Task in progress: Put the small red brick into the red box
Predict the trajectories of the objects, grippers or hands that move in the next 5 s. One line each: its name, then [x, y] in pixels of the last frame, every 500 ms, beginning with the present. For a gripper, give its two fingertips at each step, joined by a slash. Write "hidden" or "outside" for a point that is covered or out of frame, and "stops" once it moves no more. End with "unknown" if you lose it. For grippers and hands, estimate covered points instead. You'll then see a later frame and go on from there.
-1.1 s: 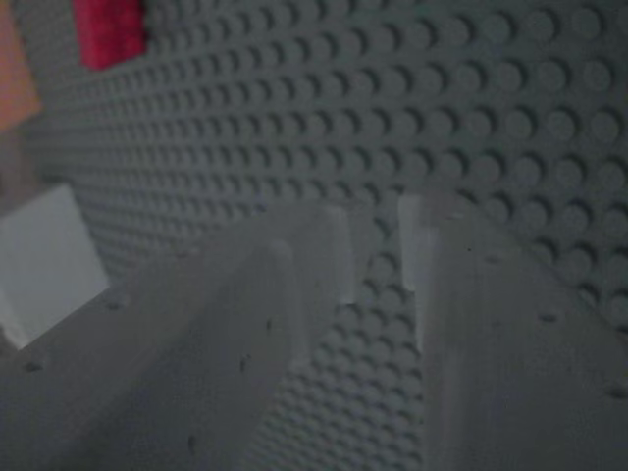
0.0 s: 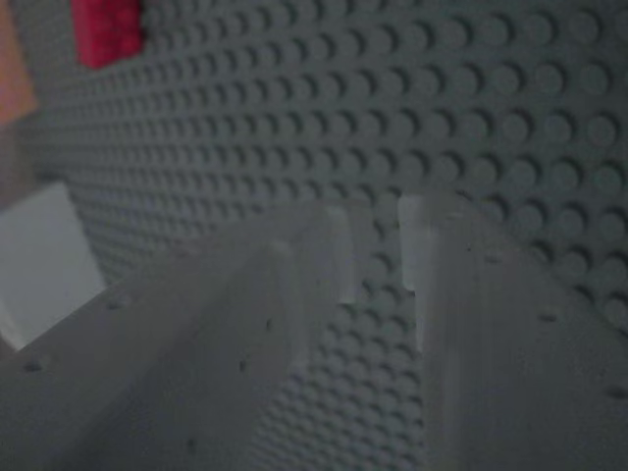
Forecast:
small red brick: [105, 18] [143, 55] [186, 95] [253, 147] [309, 192] [326, 206] [343, 220] [354, 223] [363, 219] [368, 216] hidden
robot gripper: [369, 245]/[404, 241] [260, 243]/[404, 241] [173, 241]/[404, 241] [173, 241]/[404, 241] [183, 242]/[404, 241] [234, 243]/[404, 241] [286, 245]/[404, 241] [301, 244]/[404, 241] [293, 242]/[404, 239] [315, 242]/[404, 238] [357, 245]/[404, 239]

